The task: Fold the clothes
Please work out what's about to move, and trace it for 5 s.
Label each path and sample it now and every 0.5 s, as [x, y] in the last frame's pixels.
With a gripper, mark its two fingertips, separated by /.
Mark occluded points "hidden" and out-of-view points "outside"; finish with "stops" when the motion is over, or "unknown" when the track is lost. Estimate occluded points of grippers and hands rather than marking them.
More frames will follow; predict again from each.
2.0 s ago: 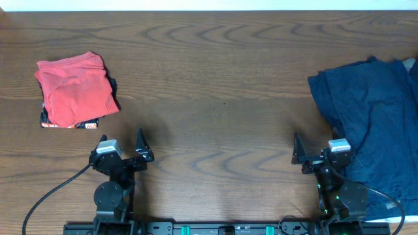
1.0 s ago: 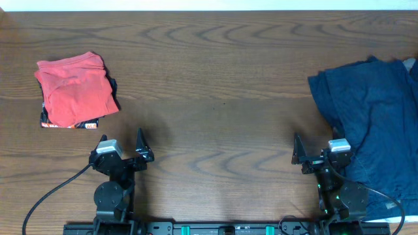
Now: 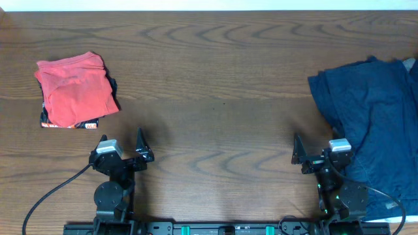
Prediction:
navy blue shorts: [377, 127] [377, 127] [377, 127] [377, 127] [377, 125] [373, 125] [358, 124] [323, 114] [283, 97] stops
robot's left gripper: [107, 136]/[140, 130] [109, 137]/[143, 131] [113, 122]/[147, 117] [116, 124]/[150, 118] [116, 124]/[150, 118] [116, 124]/[150, 118] [116, 124]/[150, 119] [116, 123]/[150, 118] [119, 123]/[152, 117] [165, 121]/[192, 116] [203, 123]/[225, 119]
robot's right gripper: [296, 133]/[332, 129] [299, 122]/[335, 119] [312, 98]/[348, 100] [343, 117]/[367, 122] [340, 121]/[354, 124] [352, 115]/[352, 115] [347, 79]/[347, 79] [247, 47]/[250, 46] [259, 86]/[290, 83] [309, 103]/[344, 109] [317, 106]/[352, 115]

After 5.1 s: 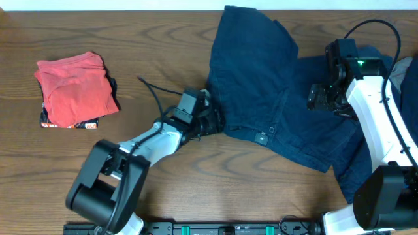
navy blue shorts: [284, 97] [255, 88] [210, 84] [201, 88] [198, 94] [195, 99] [195, 100] [197, 105] [202, 117] [216, 112] [210, 110]
robot's left gripper: [211, 124]/[225, 121] [183, 90]/[183, 90] [150, 119]/[172, 102] [180, 162]/[202, 144] [170, 164]/[171, 163] [152, 160]/[153, 160] [152, 161]/[153, 160] [156, 165]/[156, 165] [158, 178]/[158, 178] [147, 157]/[148, 156] [134, 121]/[135, 121]
robot's right gripper: [317, 106]/[352, 115] [319, 107]/[354, 116] [319, 108]/[354, 117] [317, 107]/[352, 117] [310, 110]/[344, 120] [267, 148]/[296, 158] [268, 143]/[281, 149] [293, 151]/[293, 151] [325, 140]/[325, 140] [321, 89]/[321, 89] [278, 62]/[278, 62]

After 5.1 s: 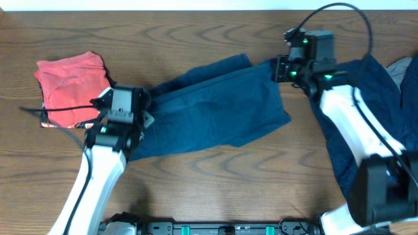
navy blue shorts: [208, 110] [206, 109] [205, 108] [204, 108] [206, 108] [206, 108] [206, 108] [206, 108] [207, 109] [199, 114] [191, 117]
robot's left gripper: [133, 118]/[133, 117] [117, 120]/[130, 105] [115, 141]/[135, 122] [123, 140]/[142, 122] [122, 140]/[144, 122] [124, 131]/[146, 113] [132, 129]/[149, 117] [122, 136]/[147, 121] [143, 129]/[144, 128] [134, 118]/[135, 118] [144, 114]/[145, 114]
robot's right gripper: [272, 62]/[272, 62] [247, 68]/[265, 66] [256, 100]/[269, 99] [277, 115]/[292, 115] [274, 106]/[290, 108] [267, 106]/[282, 106] [269, 108]/[284, 108] [269, 109]/[284, 108] [269, 110]/[284, 109] [260, 83]/[261, 83] [198, 128]/[198, 127]

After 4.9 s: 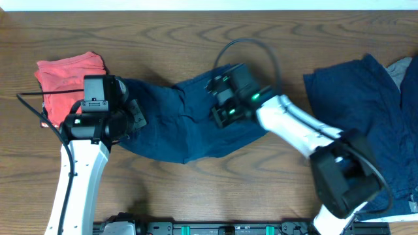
navy blue shorts: [191, 117] [193, 117] [198, 119] [204, 120] [219, 118] [227, 123] [227, 123] [224, 128] [231, 121] stops
robot's left gripper: [139, 117]/[140, 116] [149, 105]/[150, 105] [150, 106]/[151, 105] [167, 104]/[167, 104] [216, 102]/[218, 101] [198, 71]/[211, 68] [193, 86]/[205, 85] [177, 124]/[192, 123] [178, 148]/[200, 144] [182, 97]/[210, 98] [197, 108]/[218, 108]
robot's right gripper: [208, 118]/[209, 117] [176, 142]/[177, 142] [217, 117]/[223, 115] [251, 129]/[255, 128] [248, 132]/[251, 132] [277, 110]/[286, 110] [243, 125]/[250, 124] [244, 154]/[251, 153] [263, 110]/[278, 109] [261, 115]/[278, 113] [262, 115]/[278, 114]

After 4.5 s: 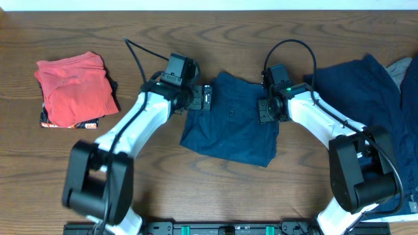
navy blue shorts: [233, 121] [232, 120] [212, 108] [120, 69] [79, 88] stops
robot's left gripper: [182, 98]/[210, 99] [199, 108]/[218, 108] [200, 96]/[200, 96] [80, 64]/[80, 64] [25, 95]/[50, 73] [113, 75]/[140, 64] [137, 124]/[169, 120] [127, 127]/[165, 132] [122, 133]/[160, 138] [123, 144]/[160, 148] [123, 146]/[160, 151]
robot's right gripper: [261, 115]/[278, 113] [262, 115]/[278, 114] [267, 113]/[285, 112] [280, 97]/[300, 97] [280, 99]/[301, 99] [270, 96]/[299, 96] [275, 100]/[309, 102] [294, 122]/[332, 127] [299, 136]/[338, 141] [312, 132]/[350, 140] [310, 126]/[346, 128]

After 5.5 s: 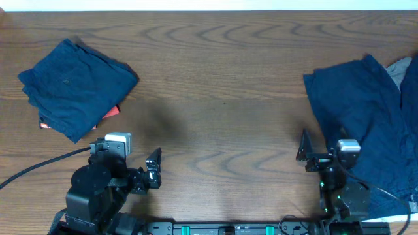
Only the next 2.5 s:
robot's left gripper: [123, 146]/[160, 151] [123, 146]/[160, 151] [123, 146]/[160, 151] [113, 154]/[150, 153] [111, 144]/[145, 140] [110, 135]/[142, 130]

